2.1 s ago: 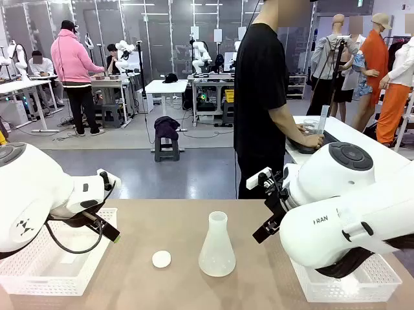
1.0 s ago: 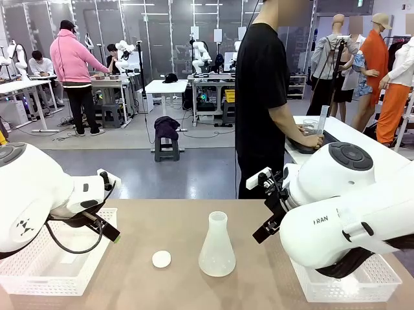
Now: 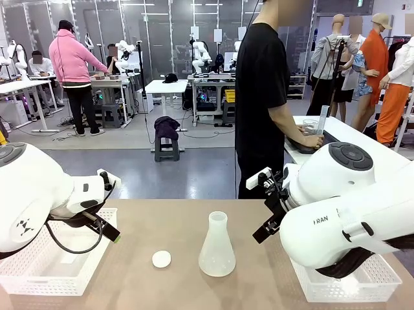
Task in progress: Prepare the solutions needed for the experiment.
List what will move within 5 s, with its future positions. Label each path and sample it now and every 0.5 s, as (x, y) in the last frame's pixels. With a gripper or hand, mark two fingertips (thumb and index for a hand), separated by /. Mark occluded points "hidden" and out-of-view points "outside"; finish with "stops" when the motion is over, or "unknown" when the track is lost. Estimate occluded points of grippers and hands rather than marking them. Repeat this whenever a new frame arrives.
plastic graduated cylinder: (322, 127) (322, 127) (322, 127) (318, 124) (285, 121) (234, 121) (192, 123) (178, 130) (181, 142) (182, 152) (178, 157)
clear measuring beaker with handle: (310, 129) (310, 129) (310, 129) (310, 128) (298, 126) (267, 125) (229, 128) (218, 135) (225, 148) (231, 158) (229, 158)
hand on the left: (323, 136)/(323, 141) (323, 136)/(323, 141) (322, 136)/(322, 141) (319, 133)/(320, 139) (287, 131)/(288, 137) (237, 131)/(237, 138) (195, 132)/(193, 140) (183, 139)/(179, 148) (187, 152)/(182, 162) (189, 163)/(183, 175) (185, 167)/(180, 179)
hand on the right: (304, 126)/(307, 131) (304, 126)/(307, 131) (304, 126)/(307, 131) (302, 125)/(308, 129) (290, 122)/(300, 126) (261, 120)/(273, 127) (226, 122)/(236, 133) (216, 129)/(225, 140) (222, 142)/(233, 154) (225, 152)/(240, 166) (224, 150)/(239, 164)
robot's left gripper: (118, 239)/(97, 226) (120, 233)/(97, 225) (82, 211)/(66, 217) (60, 176)/(66, 196) (58, 171)/(71, 195) stops
robot's right gripper: (280, 223)/(258, 240) (282, 217)/(258, 229) (300, 205)/(275, 204) (289, 189)/(278, 166) (289, 193)/(279, 170) (292, 194)/(281, 172) (328, 190)/(313, 194) (334, 186)/(335, 203) (335, 185)/(335, 202) (335, 199)/(342, 217) (332, 213)/(341, 228)

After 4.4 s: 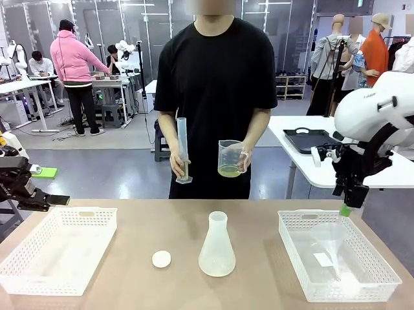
clear plastic funnel: (331, 243) (331, 243) (331, 243) (331, 243) (331, 243) (330, 243) (329, 241) (332, 201) (343, 172) (346, 168) (345, 167)
plastic graduated cylinder: (183, 151) (179, 156) (175, 160) (171, 165) (177, 163) (170, 161) (169, 161) (172, 162) stops
clear measuring beaker with handle: (231, 158) (230, 158) (228, 158) (227, 158) (228, 157) (217, 162) (215, 165) stops
hand on the left: (190, 162)/(184, 174) (186, 166)/(181, 178) (182, 170)/(178, 182) (178, 174)/(175, 187) (183, 172)/(180, 187) (178, 171)/(174, 185) stops
hand on the right: (226, 152)/(240, 166) (224, 150)/(239, 165) (223, 149)/(238, 163) (222, 148)/(237, 162) (223, 148)/(239, 161) (213, 155)/(226, 169) (210, 158)/(224, 172) stops
robot's right gripper: (336, 195)/(343, 214) (333, 211)/(342, 226) (329, 221)/(339, 234) (329, 230)/(342, 241) (332, 237)/(339, 241) (334, 239)/(334, 240) (333, 237)/(334, 237) (331, 202)/(332, 202) (346, 169)/(346, 170) stops

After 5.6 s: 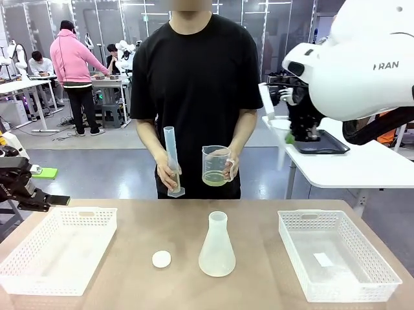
clear plastic funnel: (284, 136) (235, 136) (215, 158) (215, 158) (214, 164) (214, 174) (214, 184) (215, 189) (216, 195) (216, 202) (217, 208)
robot's right gripper: (289, 140)/(290, 141) (244, 140)/(245, 142) (226, 163)/(227, 165) (225, 164)/(226, 165) (224, 169)/(225, 171) (222, 185)/(223, 187) (223, 189)/(224, 191) (224, 195)/(225, 197) (223, 200)/(224, 202) (224, 207)/(225, 209) (223, 206)/(229, 216)

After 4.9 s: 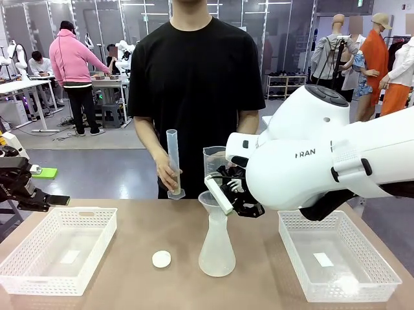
plastic graduated cylinder: (174, 165) (175, 165) (176, 166) (175, 167) (177, 167) (177, 167) (177, 167) (177, 166) (175, 166) (171, 180) (172, 184)
clear measuring beaker with handle: (217, 167) (221, 167) (221, 167) (220, 167) (221, 167) (221, 167) (221, 167) (222, 167) (231, 164) (254, 166) (256, 176)
hand on the left: (181, 172)/(177, 185) (182, 172)/(176, 185) (182, 173)/(177, 186) (182, 174)/(177, 187) (183, 174)/(178, 187) (183, 174)/(178, 187) (184, 173)/(178, 187) (183, 172)/(178, 186) (180, 172)/(175, 187) (168, 175)/(163, 191) (165, 177)/(159, 192)
hand on the right: (212, 157)/(226, 173) (215, 157)/(230, 173) (215, 157)/(229, 173) (214, 157)/(229, 173) (215, 157)/(229, 173) (215, 157)/(230, 173) (215, 157)/(230, 173) (216, 157)/(232, 174) (224, 154)/(243, 170) (238, 162)/(267, 164) (240, 180)/(267, 171)
robot's right gripper: (223, 208)/(228, 215) (222, 205)/(229, 216) (222, 205)/(229, 216) (222, 205)/(229, 216) (222, 205)/(229, 216) (222, 205)/(229, 216) (222, 200)/(229, 211) (241, 175)/(248, 187) (301, 175)/(307, 188) (325, 196)/(330, 208) (321, 201)/(325, 212)

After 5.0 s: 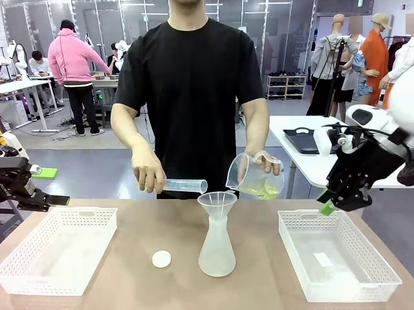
plastic graduated cylinder: (172, 184) (171, 183) (170, 180) (170, 177) (169, 175) (171, 173) (176, 173) (178, 171) (172, 162) (185, 160) (198, 157)
clear measuring beaker with handle: (256, 176) (255, 177) (255, 175) (254, 174) (252, 174) (247, 173) (249, 170) (248, 165) (238, 164) (246, 160) (253, 155)
hand on the left: (165, 177)/(159, 192) (164, 174)/(159, 189) (164, 171)/(158, 184) (165, 168)/(158, 180) (165, 166)/(158, 178) (167, 163)/(160, 174) (172, 164)/(165, 177) (177, 168)/(172, 183) (179, 168)/(175, 182) (190, 165)/(186, 177) (200, 162)/(196, 172)
hand on the right: (240, 180)/(267, 171) (242, 183)/(263, 170) (243, 183)/(262, 169) (243, 183)/(259, 165) (243, 183)/(254, 165) (243, 185)/(245, 162) (241, 178)/(252, 162) (232, 165)/(263, 164) (224, 157)/(250, 169) (231, 153)/(257, 163) (239, 149)/(264, 156)
robot's right gripper: (321, 201)/(325, 212) (310, 213)/(310, 219) (302, 224)/(301, 227) (308, 210)/(307, 196) (312, 205)/(316, 174) (311, 206)/(316, 175) (311, 206)/(316, 175) (311, 206)/(315, 175) (311, 206)/(316, 175) (311, 207)/(315, 176) (311, 195)/(299, 170)

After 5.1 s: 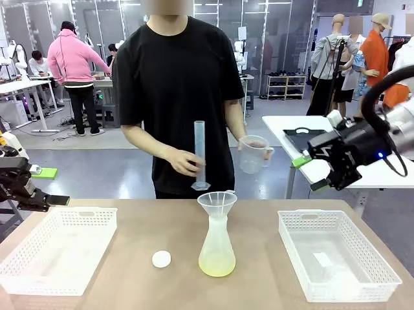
plastic graduated cylinder: (201, 156) (254, 159) (297, 200) (299, 204) stops
clear measuring beaker with handle: (254, 154) (308, 181) (327, 220) (327, 223) stops
hand on the left: (202, 161)/(199, 170) (262, 165)/(264, 177) (301, 201)/(299, 214) (258, 187)/(254, 196) (199, 185)/(194, 193) (153, 197)/(148, 206) (156, 198)/(152, 207) (156, 198)/(152, 207) (160, 197)/(155, 207) (164, 197)/(159, 207) (165, 197)/(160, 207)
hand on the right: (240, 148)/(265, 155) (292, 172)/(318, 176) (309, 210)/(341, 213) (291, 189)/(307, 193) (262, 182)/(268, 187) (237, 190)/(240, 197) (236, 191)/(239, 197) (235, 189)/(238, 196) (237, 188)/(239, 196) stops
robot's right gripper: (311, 189)/(294, 166) (306, 181)/(275, 170) (307, 181)/(277, 170) (294, 184)/(262, 173) (268, 191)/(237, 180) (254, 199)/(223, 188) (251, 203)/(219, 193) (250, 211)/(218, 201) (239, 211)/(222, 205) (232, 212)/(229, 211) (229, 210)/(228, 210)

